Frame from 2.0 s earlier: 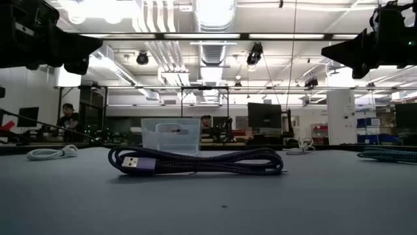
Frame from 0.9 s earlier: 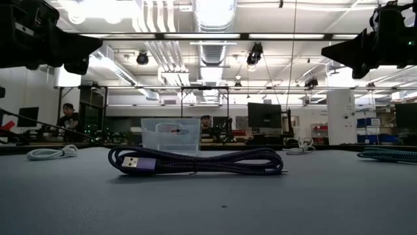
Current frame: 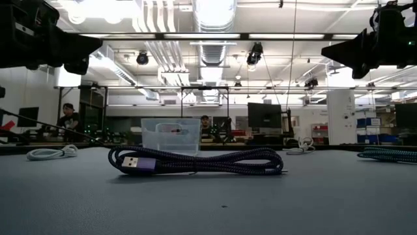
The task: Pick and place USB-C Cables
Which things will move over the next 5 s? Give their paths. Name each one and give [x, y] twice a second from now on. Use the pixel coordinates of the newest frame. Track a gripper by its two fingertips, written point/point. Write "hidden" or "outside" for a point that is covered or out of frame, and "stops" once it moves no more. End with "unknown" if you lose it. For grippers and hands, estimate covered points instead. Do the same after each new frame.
robot's left gripper: [97, 47]/[97, 47] [97, 47]/[97, 47] [96, 31]/[96, 31] [94, 6]/[94, 6] outside outside stops
robot's right gripper: [322, 60]/[322, 60] [322, 60]/[322, 60] [323, 59]/[323, 59] [323, 58]/[323, 58] [322, 25]/[322, 26] [305, 31]/[305, 31] [303, 49]/[303, 49] [299, 61]/[299, 61] [288, 81]/[289, 81] [282, 97]/[282, 97] [283, 113]/[282, 112]

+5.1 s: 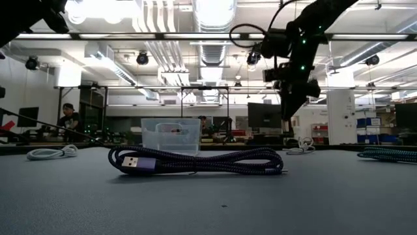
thin white coiled cable: [300, 148] [300, 148] [302, 148] [300, 148] [298, 148] [291, 134] [281, 114] [244, 83] [224, 80] [205, 82] [187, 90]
robot's right gripper: [284, 117]/[282, 115] [299, 139]/[295, 136] [305, 152]/[300, 149] [302, 151]/[301, 150] [300, 149]/[299, 149] [292, 135]/[292, 134] [279, 112]/[280, 112] [242, 80]/[243, 80] [221, 72]/[221, 73] [203, 76]/[204, 76] [186, 82]/[187, 83]

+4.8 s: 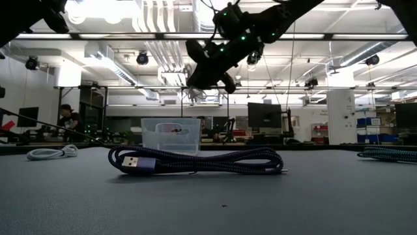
thin white coiled cable: [192, 87] [179, 93] [173, 93] [176, 96] [178, 100] [179, 100] [173, 88] [161, 80] [159, 90] [167, 108] [170, 124]
robot's right gripper: [192, 80]/[193, 81] [179, 86]/[179, 87] [174, 86]/[175, 87] [177, 93]/[178, 94] [181, 97]/[182, 98] [179, 92]/[180, 93] [175, 79]/[176, 80] [168, 67]/[169, 69] [162, 87]/[163, 88] [167, 104]/[168, 104] [171, 123]/[172, 124]

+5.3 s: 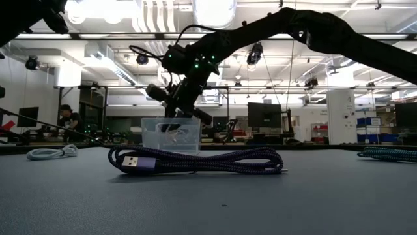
thin white coiled cable: [172, 133] [171, 136] [170, 138] [170, 140] stops
robot's left gripper: outside outside outside outside outside outside outside outside outside [109, 11]/[109, 11] [130, 43]/[130, 43]
robot's right gripper: [171, 127]/[172, 128] [170, 127]/[174, 129] [169, 121]/[175, 124] [163, 101]/[168, 104] [147, 73]/[150, 75] [151, 64]/[154, 65] [175, 61]/[178, 63] [212, 59]/[213, 61] [250, 59]/[250, 61] [272, 47]/[271, 49] [289, 38]/[288, 41]

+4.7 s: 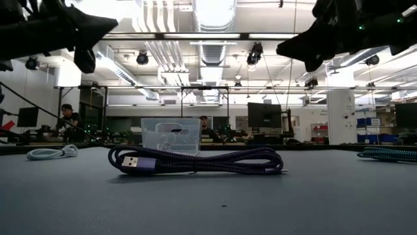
robot's left gripper: [118, 27]/[118, 27] [138, 60]/[138, 60] [120, 103]/[120, 103] [99, 116]/[99, 116] [97, 122]/[97, 122] [98, 122]/[98, 122] [97, 122]/[97, 122] [95, 123]/[95, 123] [60, 140]/[60, 140] [58, 144]/[58, 144] [56, 146]/[56, 146]
robot's right gripper: [279, 45]/[278, 47] [292, 39]/[291, 41] [293, 39]/[292, 41] [295, 34]/[294, 36] [303, 31]/[301, 33] [306, 32]/[305, 34] [306, 33]/[305, 35] [310, 29]/[309, 31] stops

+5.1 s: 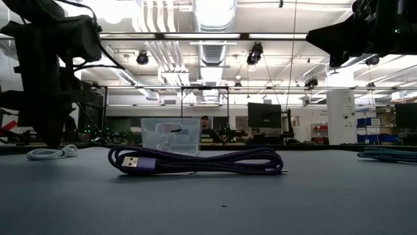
pale grey coiled cable: [53, 153] [53, 153] [54, 153] [62, 147] [95, 112] [149, 45] [167, 29] [179, 56] [177, 93] [176, 112] [175, 121]
robot's left gripper: [55, 147]/[56, 147] [54, 151]/[65, 152] [57, 159]/[68, 161] [63, 160]/[65, 160] [100, 117]/[101, 117] [157, 31]/[157, 30] [171, 26]/[172, 24] [183, 54]/[185, 53] [181, 93]/[183, 92] [180, 112]/[182, 112] [177, 121]/[179, 121]
robot's right gripper: [311, 32]/[310, 34] [311, 31]/[310, 34] [311, 32]/[310, 34] [311, 32]/[310, 34] [312, 30]/[310, 32] [316, 21]/[315, 23] [319, 15]/[317, 18] outside stops

